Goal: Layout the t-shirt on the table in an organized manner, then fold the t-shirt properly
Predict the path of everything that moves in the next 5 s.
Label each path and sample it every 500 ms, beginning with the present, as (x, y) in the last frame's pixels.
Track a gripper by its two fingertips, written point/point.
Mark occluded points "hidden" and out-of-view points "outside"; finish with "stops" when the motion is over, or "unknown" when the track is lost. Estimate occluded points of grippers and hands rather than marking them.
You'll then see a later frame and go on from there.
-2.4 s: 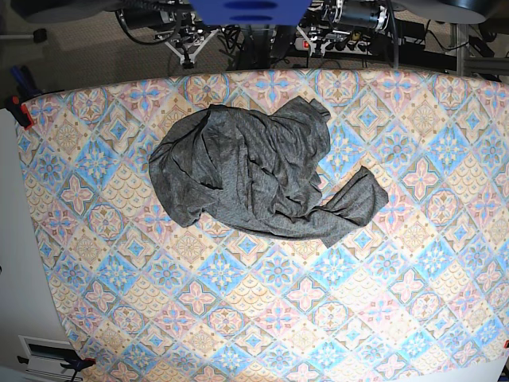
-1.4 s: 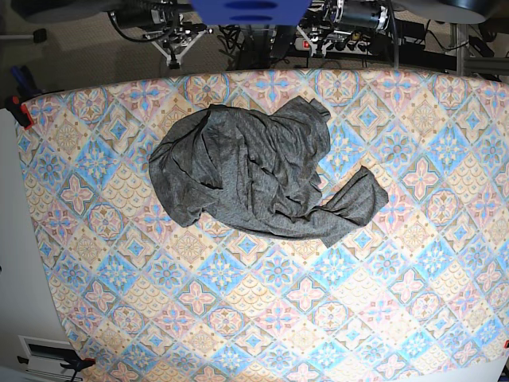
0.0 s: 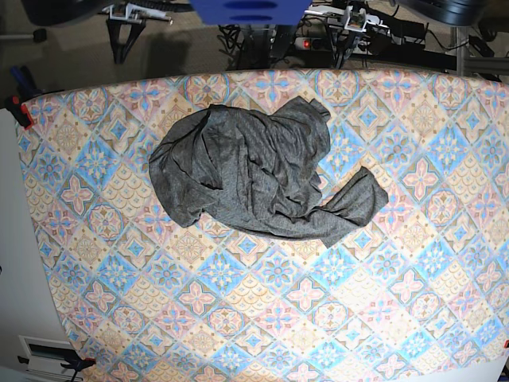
grey t-shirt: (256, 172) (256, 172) (256, 172) (256, 172) (256, 172) (256, 172) (256, 172) (254, 171) (233, 176) (220, 180) (208, 185)
robot's left gripper: (343, 72)/(343, 72) (369, 118)/(367, 118) (406, 133)/(405, 133) (418, 132)/(417, 132) (418, 139)/(418, 138) (418, 138)/(418, 138) (418, 138)/(418, 138) (416, 136)/(415, 136) (398, 130)/(397, 130) (389, 120)/(388, 120) (366, 111)/(365, 110)
robot's right gripper: (117, 63)/(117, 63) (104, 104)/(104, 104) (155, 124)/(132, 123) (210, 138)/(187, 142) (210, 175)/(187, 180) (211, 151)/(190, 156) (209, 127)/(190, 131) (169, 145)/(168, 145) (62, 212)/(61, 212) (56, 225)/(55, 225) (39, 249)/(39, 248)

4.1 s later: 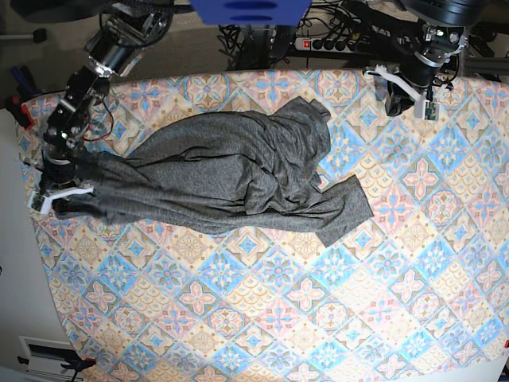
grey t-shirt: (229, 177) (217, 181) (205, 185) (203, 187) (202, 187) (202, 187) (202, 187) (202, 187) (202, 187) (202, 188) (199, 199)
robot's left gripper: (394, 128)/(393, 128) (384, 119)/(383, 119) (365, 110)/(364, 109) (359, 107)/(358, 107) (321, 120)/(320, 120) (323, 148)/(297, 143) (286, 149)/(261, 143) (309, 112)/(287, 114) (309, 126)/(288, 130) (278, 140)/(270, 141) (264, 196)/(263, 196)
robot's right gripper: (67, 204)/(66, 203) (53, 232)/(53, 231) (30, 247)/(29, 247) (33, 252)/(24, 242) outside (26, 223)/(9, 211) (48, 202)/(30, 192) (54, 184)/(36, 174) (62, 188)/(43, 180) (56, 186)/(37, 177) (54, 185)/(36, 176)

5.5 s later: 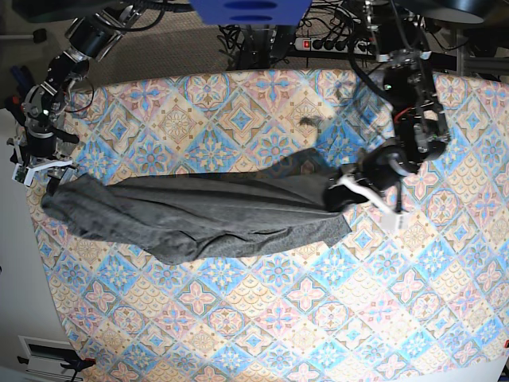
grey t-shirt: (207, 208) (220, 205) (231, 203) (236, 200) (242, 197) (251, 190) stops
robot's left gripper: (342, 223)/(341, 224) (358, 204)/(358, 204) (369, 194)/(368, 195) (371, 173)/(370, 174) (374, 151)/(374, 151) (379, 123)/(379, 123) (379, 119)/(379, 119) (379, 120)/(378, 120) (368, 118)/(368, 118) (360, 125)/(359, 125) (348, 132)/(348, 132)
robot's right gripper: (54, 185)/(36, 176) (91, 184)/(72, 179) (107, 173)/(91, 166) (92, 185)/(88, 183) (87, 212)/(87, 212) (44, 279)/(43, 279) (74, 252)/(74, 252) (62, 228)/(51, 222) (57, 236)/(45, 230) (67, 221)/(55, 215) (69, 203)/(58, 198)

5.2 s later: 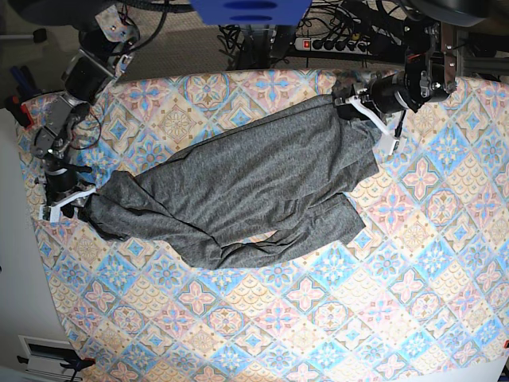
grey t-shirt: (252, 187) (252, 187) (252, 187) (254, 187) (255, 186) (254, 186) (245, 181) (233, 178) (226, 186) (222, 195) (231, 205)
robot's left gripper: (348, 132)/(347, 132) (346, 128)/(345, 128) (346, 128)/(345, 128) (346, 128)/(345, 128) (345, 117)/(344, 117) (345, 110)/(344, 110) (367, 109)/(366, 109) (380, 121)/(379, 121) (378, 158)/(377, 158) (388, 198)/(387, 198) (400, 236)/(399, 236)
robot's right gripper: (88, 209)/(75, 205) (96, 196)/(84, 193) (113, 187)/(102, 185) (121, 191)/(119, 191) (102, 237)/(100, 237) (82, 246)/(80, 245) (71, 227)/(70, 226) (41, 178)/(40, 177) (30, 182)/(29, 181) (29, 236)/(28, 235) (78, 231)/(75, 229)

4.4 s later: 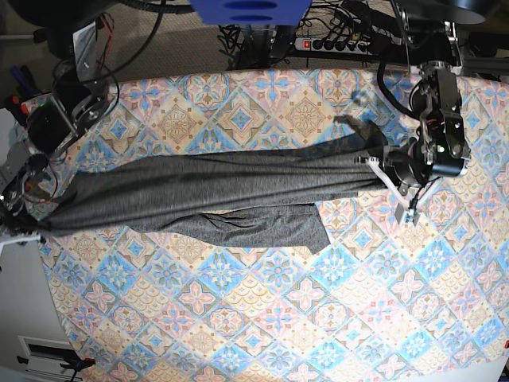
grey t-shirt: (221, 193) (230, 204) (236, 212) (236, 212) (236, 212) (236, 212) (236, 212) (236, 212) (236, 212) (235, 211) (232, 211)
robot's left gripper: (386, 193)/(385, 193) (398, 232)/(397, 233) (403, 219)/(385, 222) (410, 246)/(388, 248) (401, 197)/(379, 197) (399, 185)/(377, 185) (399, 185)/(376, 185) (399, 185)/(376, 185) (398, 182)/(376, 182) stops
robot's right gripper: (30, 228)/(29, 227) (72, 230)/(70, 228) (92, 239)/(74, 232) (46, 260)/(26, 251) (94, 201)/(78, 191) (122, 187)/(104, 179) (119, 194)/(100, 186) (132, 184)/(115, 176) (138, 196)/(121, 188) (145, 192)/(144, 192) (118, 210)/(117, 209)

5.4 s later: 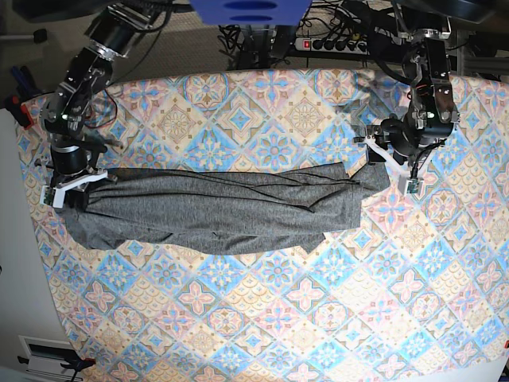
grey t-shirt: (215, 208) (209, 206) (209, 206) (207, 205) (206, 205) (205, 205) (208, 207) (224, 219) (244, 235) (249, 237) (253, 238)
robot's left gripper: (395, 176)/(372, 176) (391, 186)/(369, 186) (401, 218)/(371, 220) (386, 222)/(358, 223) (368, 219)/(340, 216) (349, 209)/(347, 209) (357, 238)/(356, 238) (389, 272)/(388, 272) (398, 317)/(397, 317) (395, 306)/(394, 306) (403, 281)/(402, 282)
robot's right gripper: (91, 200)/(90, 199) (94, 198)/(93, 198) (96, 190)/(95, 190) (96, 187)/(95, 187) (95, 187)/(94, 186) (96, 181)/(95, 181) (96, 182)/(95, 181) (81, 202)/(79, 202) (61, 257)/(60, 256) (92, 220)/(92, 220) (122, 277)/(121, 277)

